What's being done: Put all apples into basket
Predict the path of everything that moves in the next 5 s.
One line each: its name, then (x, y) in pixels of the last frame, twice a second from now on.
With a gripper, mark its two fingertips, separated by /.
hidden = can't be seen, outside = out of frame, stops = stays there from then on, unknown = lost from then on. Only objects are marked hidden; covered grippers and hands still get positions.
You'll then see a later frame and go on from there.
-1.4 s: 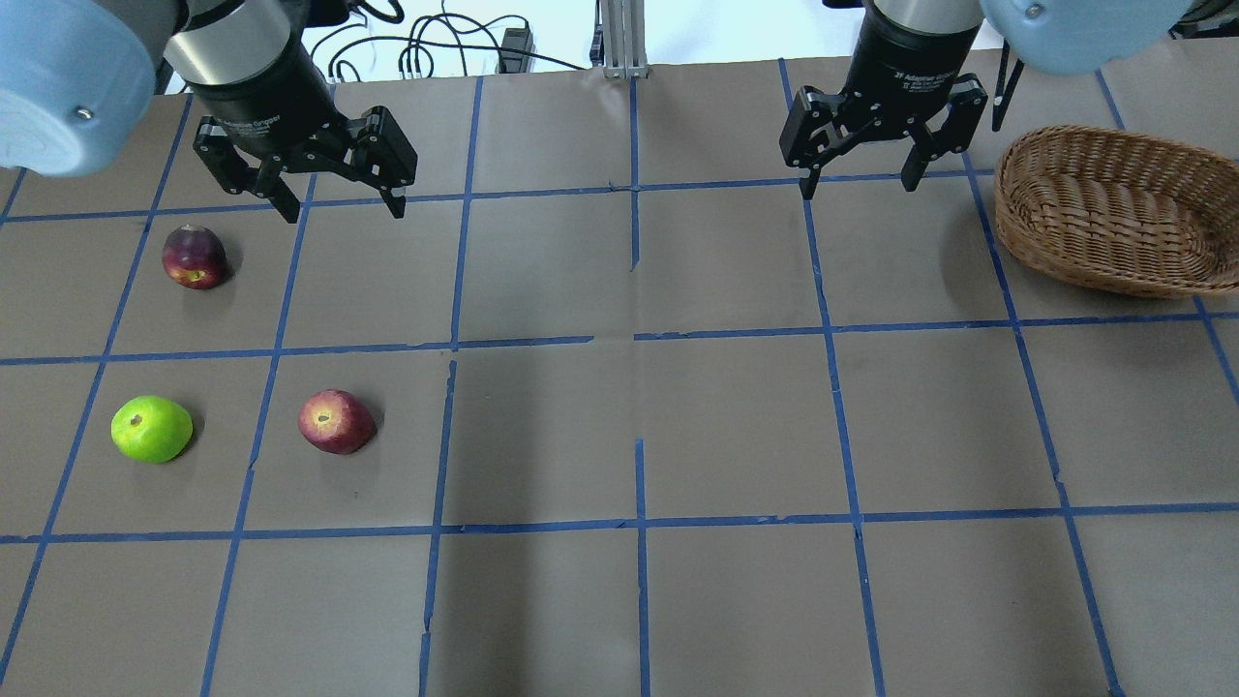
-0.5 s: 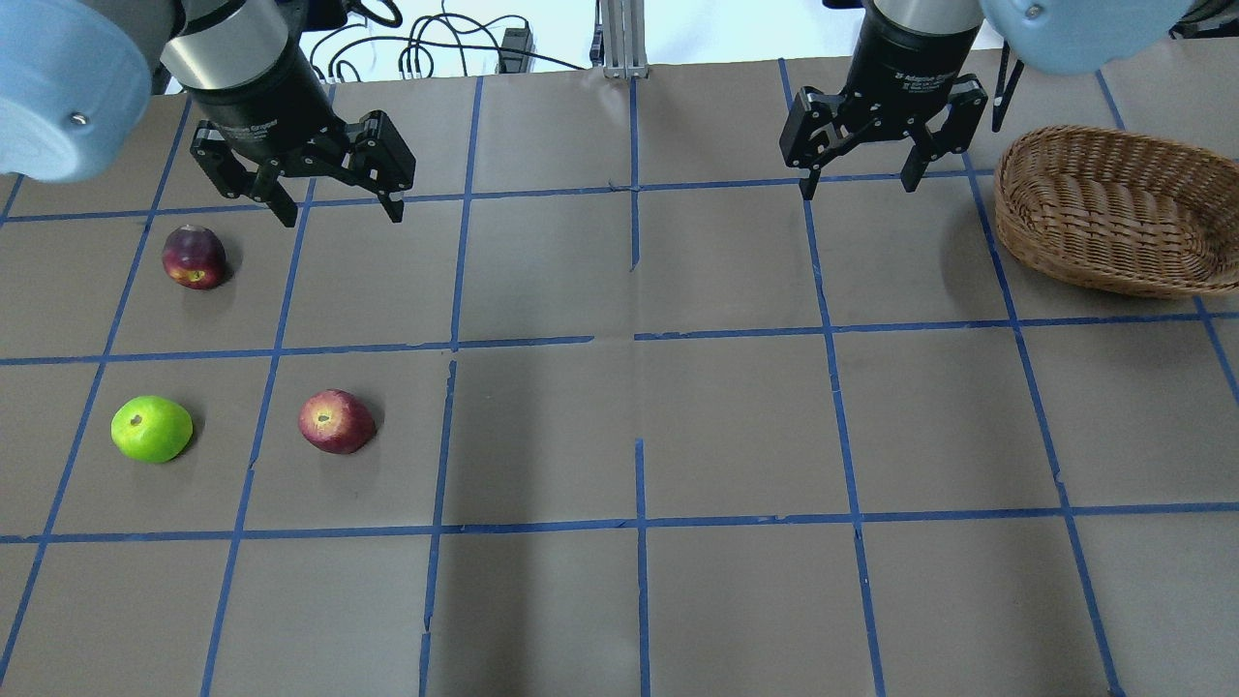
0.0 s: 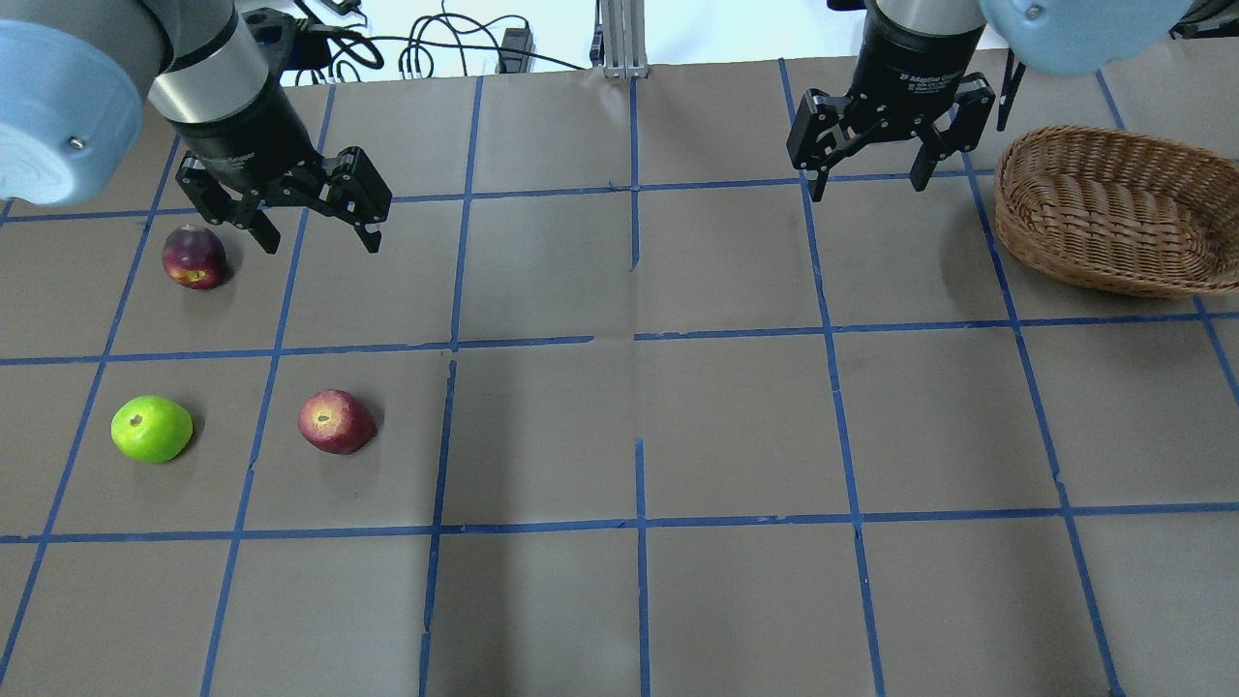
red apple: (337, 422) (337, 422) (337, 422) (337, 422) (335, 414) (337, 373) (475, 332) (591, 301) (612, 315) (626, 325) (623, 326)
robot's left gripper: (281, 246)/(373, 245) (274, 319)/(355, 322) (289, 380)/(360, 383) (308, 416)/(374, 418) (307, 425)/(371, 428) (321, 357)/(377, 350) (449, 308)/(504, 288) (578, 319)/(630, 297) (598, 345)/(655, 320) (565, 309)/(628, 275) (418, 288)/(491, 265)
robot's right gripper: (816, 196)/(910, 187) (817, 196)/(912, 187) (817, 196)/(911, 187) (816, 197)/(910, 188) (816, 200)/(909, 191) (816, 201)/(909, 192) (816, 201)/(909, 192) (817, 201)/(910, 192) (816, 202)/(910, 193) (809, 208)/(902, 200) (714, 241)/(795, 234)

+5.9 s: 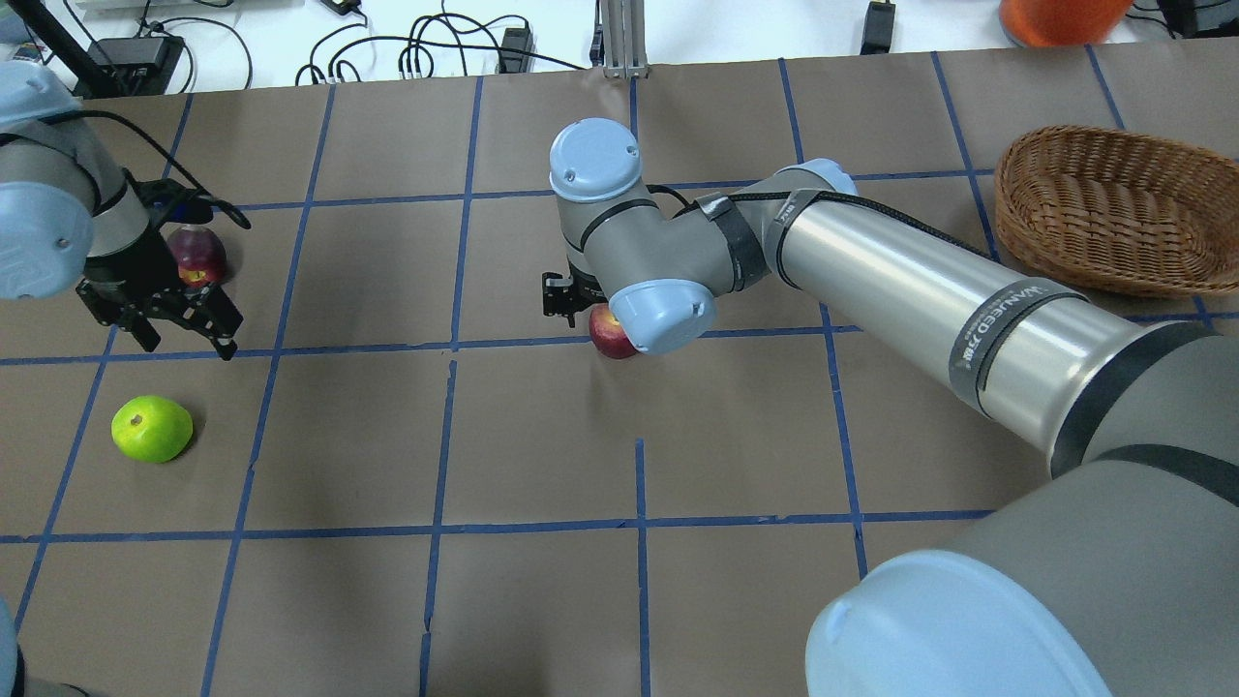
red apple: (618, 327) (624, 322) (630, 317) (692, 304) (896, 269) (1100, 234) (1203, 225) (1208, 241) (1202, 250) stops
green apple: (151, 428) (152, 429) (152, 431) (174, 418) (250, 369) (326, 320) (464, 292) (593, 310) (622, 329) stops
robot's left gripper: (155, 347)/(225, 354) (118, 386)/(180, 400) (136, 421)/(194, 434) (140, 424)/(194, 435) (150, 392)/(208, 396) (257, 326)/(320, 314) (450, 296)/(502, 262) (584, 329)/(630, 293) (596, 348)/(650, 310) (541, 305)/(599, 266) (329, 260)/(400, 244)
robot's right gripper: (576, 321)/(644, 317) (594, 310)/(661, 300) (591, 331)/(657, 323) (635, 287)/(690, 288) (856, 210)/(916, 209) (1105, 218)/(1160, 201) (1184, 231)/(1234, 206) (1193, 239)/outside (1179, 192)/outside (1022, 173)/(1084, 150) (756, 216)/(825, 200)

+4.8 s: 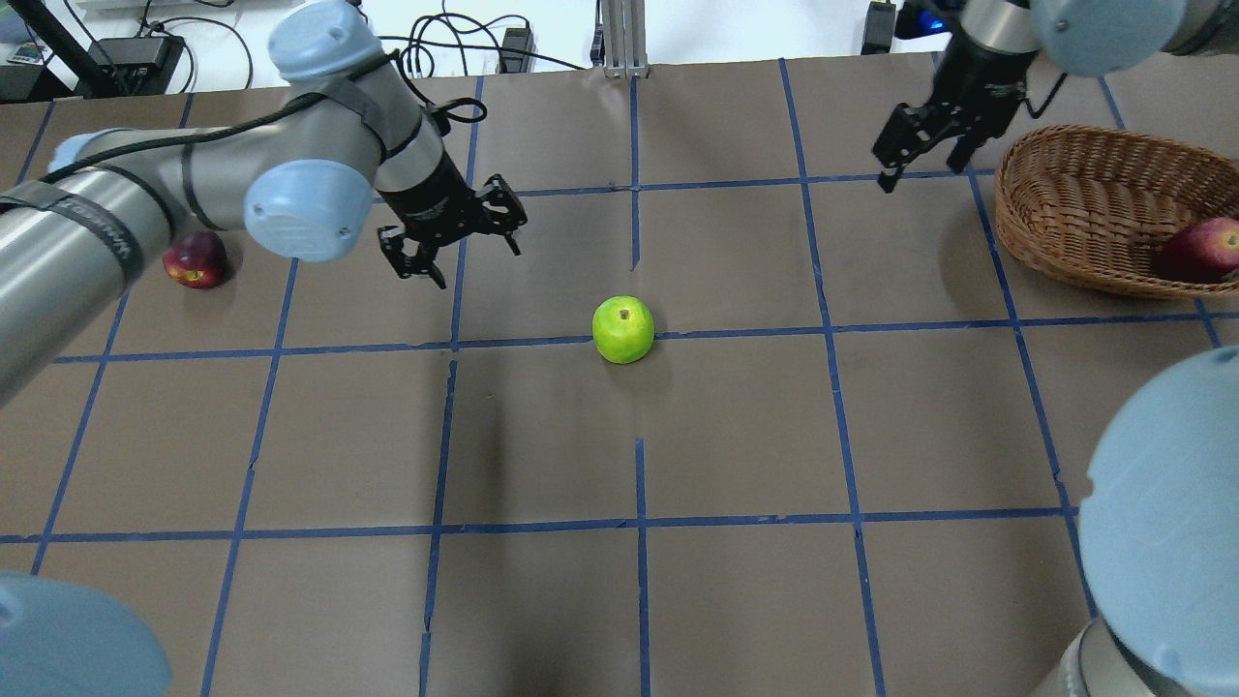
green apple: (623, 329) (623, 329) (623, 329) (624, 329) (682, 280) (739, 248) (945, 226) (1151, 205) (1151, 215) stops
dark red apple: (194, 257) (194, 257) (194, 257) (194, 257) (196, 257) (205, 260) (284, 282) (364, 304) (535, 299) (610, 320) (626, 333)
robot's left gripper: (446, 281)/(512, 251) (233, 239)/(304, 229) (167, 216)/(234, 217) (155, 244)/(218, 243) (171, 258)/(231, 258) (180, 265)/(230, 264) (219, 278)/(270, 268) (336, 324)/(391, 300) (519, 318)/(564, 282) (601, 343)/(644, 308) (604, 349)/(658, 307)
robot's right gripper: (883, 189)/(947, 172) (640, 255)/(713, 241) (582, 299)/(652, 287) (593, 331)/(660, 320) (599, 324)/(656, 318) (785, 205)/(847, 200) (1035, 170)/(1091, 151) (1135, 216)/(1182, 194) (1134, 221)/(1188, 197) (1099, 190)/(1158, 166) (970, 192)/(1032, 174)

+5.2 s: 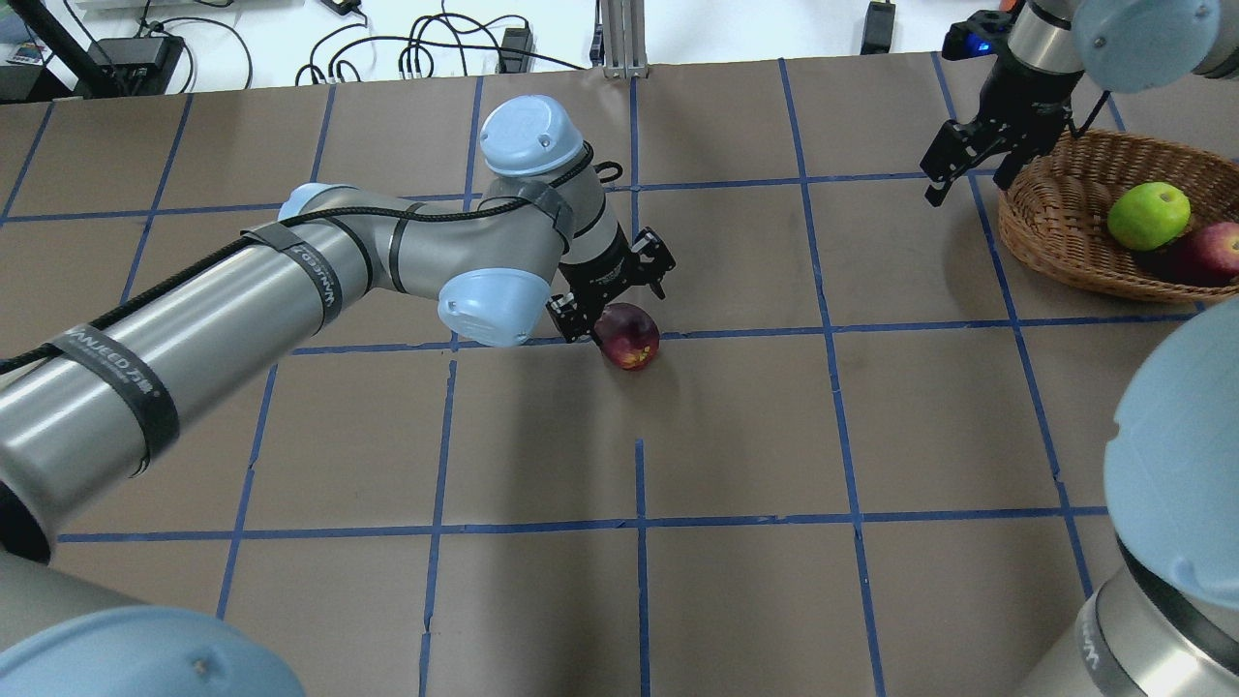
dark red apple: (627, 335) (629, 335) (630, 335) (633, 337) (637, 333) (680, 292) (925, 190) (1067, 189) (1094, 205) stops
robot's left gripper: (598, 338)/(654, 297) (489, 276)/(563, 240) (364, 250)/(456, 241) (311, 226)/(407, 222) (289, 221)/(387, 215) (291, 218)/(389, 212) (287, 219)/(385, 213) (284, 218)/(383, 212) (281, 213)/(380, 207) (276, 205)/(376, 198) (277, 196)/(376, 189)
robot's right gripper: (936, 202)/(999, 187) (797, 249)/(862, 234) (634, 296)/(694, 265) (603, 350)/(657, 313) (606, 371)/(658, 336) (648, 318)/(695, 294) (894, 195)/(950, 182) (1059, 208)/(1109, 189) (1072, 220)/(1126, 199) (1020, 172)/(1091, 150) (813, 193)/(902, 176)

